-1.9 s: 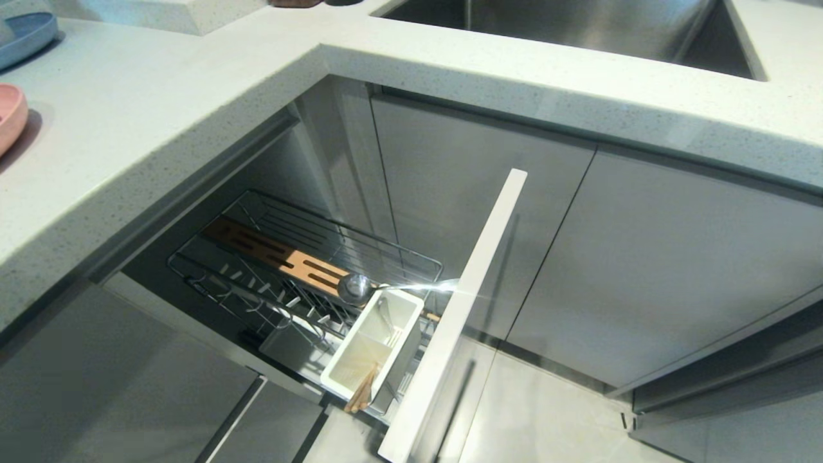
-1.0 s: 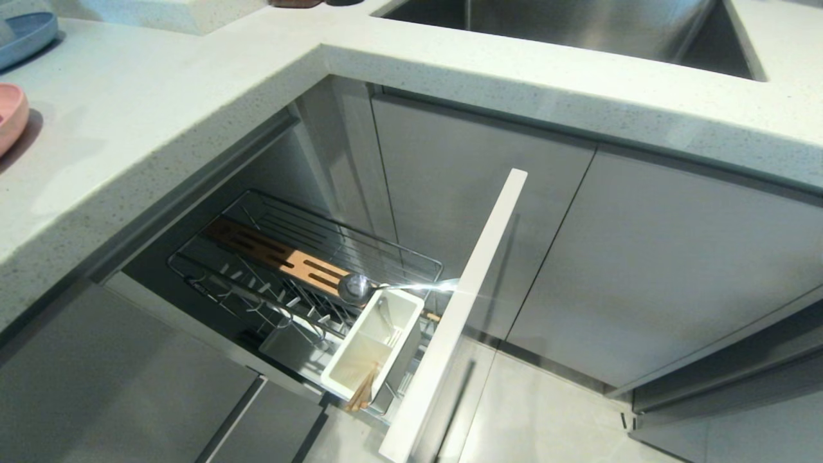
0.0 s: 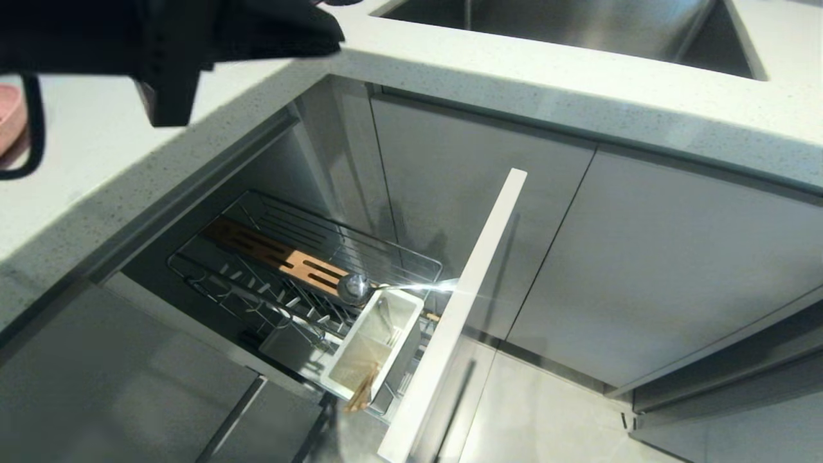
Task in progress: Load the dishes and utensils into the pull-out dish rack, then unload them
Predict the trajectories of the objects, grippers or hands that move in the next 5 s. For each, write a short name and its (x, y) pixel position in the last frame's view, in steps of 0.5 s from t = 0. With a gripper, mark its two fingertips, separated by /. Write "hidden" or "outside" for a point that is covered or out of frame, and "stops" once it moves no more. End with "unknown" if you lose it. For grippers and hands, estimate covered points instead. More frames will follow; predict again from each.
pull-out dish rack drawer with grey front: (368, 306) (368, 306) (368, 306) (368, 306) (362, 304) (343, 296) (320, 286) (292, 275) (269, 267) (261, 263) (260, 262)
left gripper: (343, 37)/(339, 50) (401, 141)/(397, 153) (432, 270)/(428, 280) (435, 334)/(430, 344) (426, 339)/(421, 349) (395, 317)/(390, 327) (356, 288)/(351, 297) (309, 257)/(303, 266) (267, 234)/(262, 243) (255, 229)/(250, 238) (237, 212)/(232, 221)

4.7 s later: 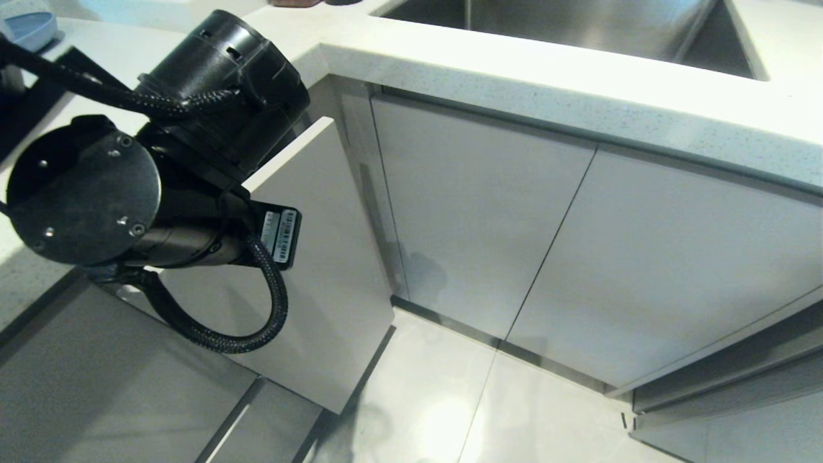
left gripper: (253, 229)/(248, 238) (222, 198)/(218, 207) (159, 106)/(155, 114) (112, 35)/(108, 42) outside outside outside outside outside outside outside

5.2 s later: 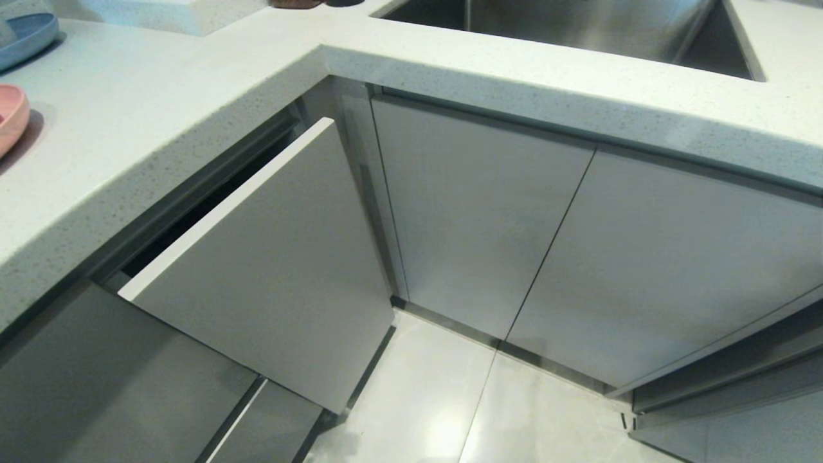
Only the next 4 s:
pull-out dish rack drawer with grey front: (260, 262) (260, 262) (276, 272) (300, 289) (315, 309) (327, 327) (336, 344) (341, 354) (342, 356)

